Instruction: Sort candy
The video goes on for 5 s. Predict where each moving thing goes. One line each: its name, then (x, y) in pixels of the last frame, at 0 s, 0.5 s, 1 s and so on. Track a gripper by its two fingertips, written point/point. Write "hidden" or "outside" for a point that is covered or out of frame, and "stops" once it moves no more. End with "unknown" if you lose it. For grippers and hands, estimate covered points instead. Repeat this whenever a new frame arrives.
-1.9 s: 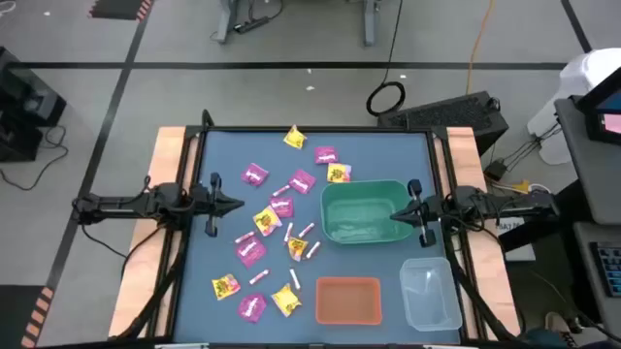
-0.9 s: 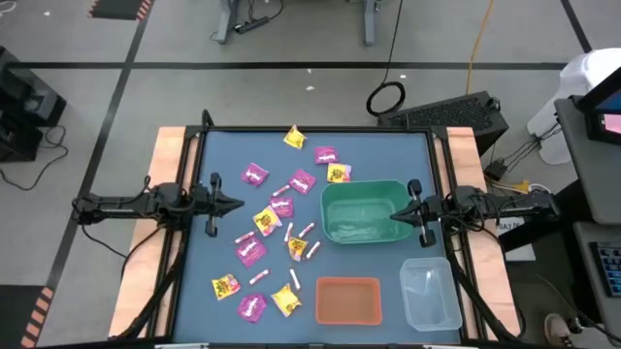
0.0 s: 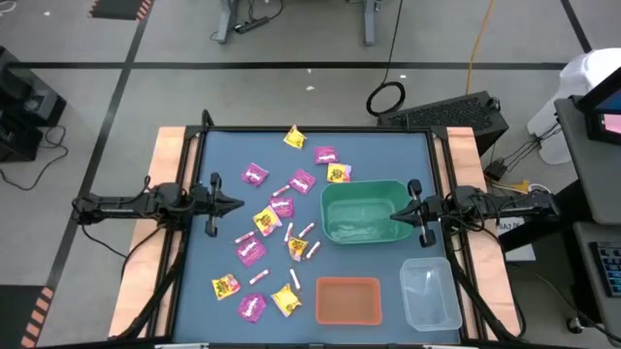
robot's left gripper: (244, 205)/(244, 205) (244, 205)/(244, 205) (244, 205)/(244, 205) (244, 205)/(244, 205) (244, 205)/(244, 205) (244, 205)/(244, 205) (244, 204)/(244, 204) (236, 194)/(236, 194) (232, 182)/(232, 182) (253, 188)/(253, 188) (266, 192)/(266, 192)
robot's right gripper: (390, 217)/(390, 217) (390, 217)/(390, 217) (390, 217)/(390, 217) (390, 217)/(390, 217) (390, 217)/(390, 217) (390, 217)/(390, 217) (390, 217)/(390, 217) (390, 217)/(390, 217) (390, 217)/(390, 217) (390, 215)/(390, 215) (405, 196)/(405, 196)

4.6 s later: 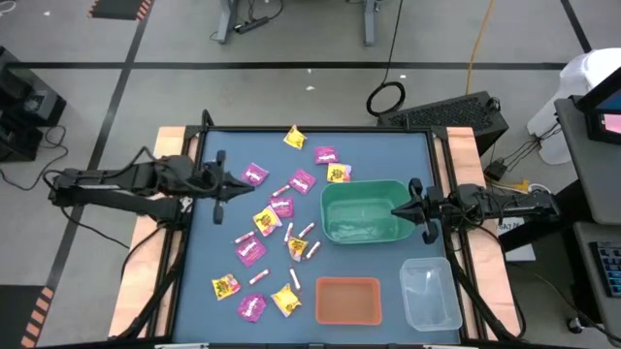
pink and white candy roll: (244, 237) (244, 237) (244, 237) (244, 237) (244, 237) (244, 237) (245, 237) (245, 237) (255, 232) (271, 225) (286, 227)
robot's left gripper: (256, 189)/(256, 189) (267, 192)/(267, 192) (275, 198)/(275, 198) (277, 222)/(278, 230) (250, 229)/(252, 236) (238, 232)/(241, 240) (239, 234)/(242, 241) (241, 237)/(242, 241) (245, 236)/(246, 239) (263, 219)/(264, 222) (286, 224)/(286, 229)
robot's right gripper: (391, 212)/(391, 212) (406, 191)/(406, 191) (385, 193)/(385, 193) (377, 203)/(377, 203) (373, 212)/(373, 212) (362, 226)/(362, 226) (358, 228)/(358, 228) (358, 228)/(358, 228) (357, 228)/(357, 228) (347, 231)/(347, 231) (323, 239)/(323, 229)

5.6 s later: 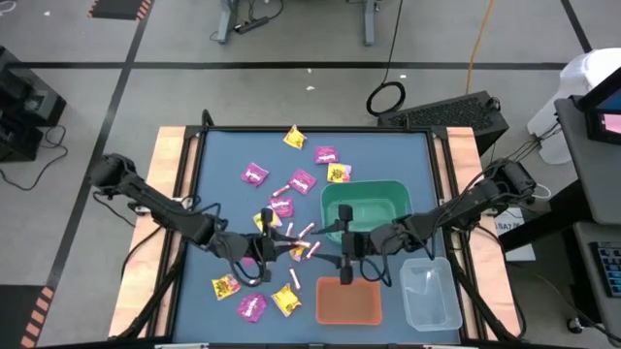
pink and white candy roll: (298, 243) (300, 242) (303, 241) (306, 242) (312, 245) (328, 254) (338, 250) (343, 249) (345, 260) (347, 266) (355, 262)
robot's right gripper: (311, 254)/(311, 236) (311, 252)/(310, 237) (305, 251)/(305, 239) (304, 245)/(304, 241) (310, 249)/(309, 245) (328, 255)/(328, 251) (337, 254)/(337, 252) (341, 255)/(341, 253) (346, 267)/(346, 263) stops

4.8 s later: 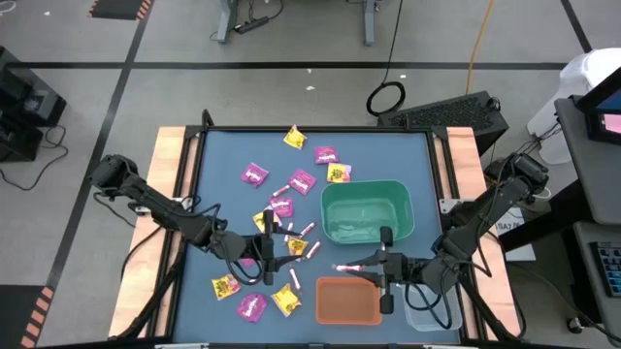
pink and white candy roll: (347, 268) (366, 253) (385, 239) (394, 251) (395, 258) (395, 260) (395, 245) (391, 241) (383, 261) (373, 281) (368, 291)
robot's right gripper: (347, 270)/(347, 266) (355, 274)/(355, 270) (382, 243)/(381, 239) (392, 253)/(391, 250) (390, 266)/(390, 263) (393, 266)/(392, 263) (393, 249)/(393, 246) (387, 242)/(387, 239) (377, 263)/(377, 260) (369, 284)/(369, 281) (365, 293)/(365, 290)

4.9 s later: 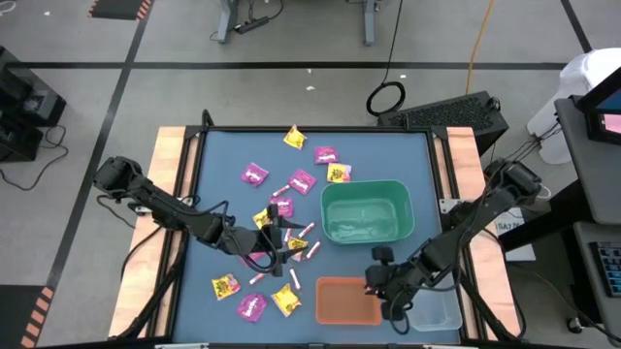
pink and white candy roll: (369, 290) (363, 296) (358, 302) stops
robot's left gripper: (306, 228)/(308, 248) (306, 228)/(308, 248) (300, 236)/(302, 255) (291, 243)/(294, 261) (289, 231)/(297, 246) (288, 231)/(297, 243) (286, 236)/(294, 250) (282, 235)/(288, 245) (286, 237)/(291, 245) (279, 232)/(284, 240) (277, 231)/(281, 239)
robot's right gripper: (366, 293)/(365, 289) (365, 297)/(364, 291) (365, 300)/(364, 288) (357, 298)/(354, 284) (353, 291)/(351, 277) stops

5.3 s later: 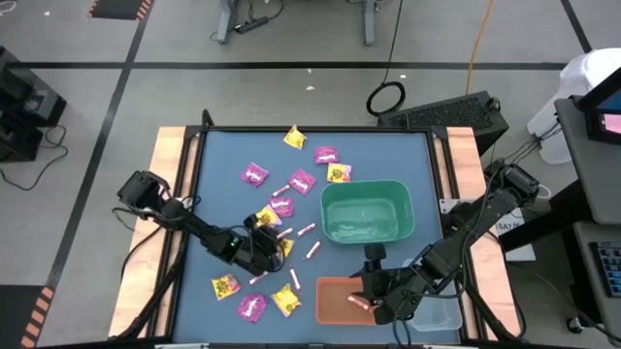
pink and white candy roll: (284, 234) (286, 234) (292, 238) (299, 250) (303, 261) (304, 268) (305, 267) (305, 267) (328, 275) (355, 292) (360, 301)
robot's left gripper: (278, 234)/(281, 240) (280, 235)/(282, 238) (290, 237)/(291, 241) (297, 251)/(298, 255) (300, 266)/(300, 270) (301, 266)/(300, 270) (301, 266)/(300, 271) (301, 262)/(300, 270) (299, 252)/(300, 273) (290, 264)/(291, 285) (281, 276)/(280, 297)
robot's right gripper: (352, 292)/(350, 278) (352, 292)/(350, 278) (349, 285)/(348, 271) (335, 285)/(335, 272) (315, 275)/(315, 262) (308, 273)/(307, 260) (306, 270)/(306, 264) (306, 269)/(306, 265) (328, 279)/(328, 275) (364, 296)/(363, 292) (361, 305)/(360, 301)

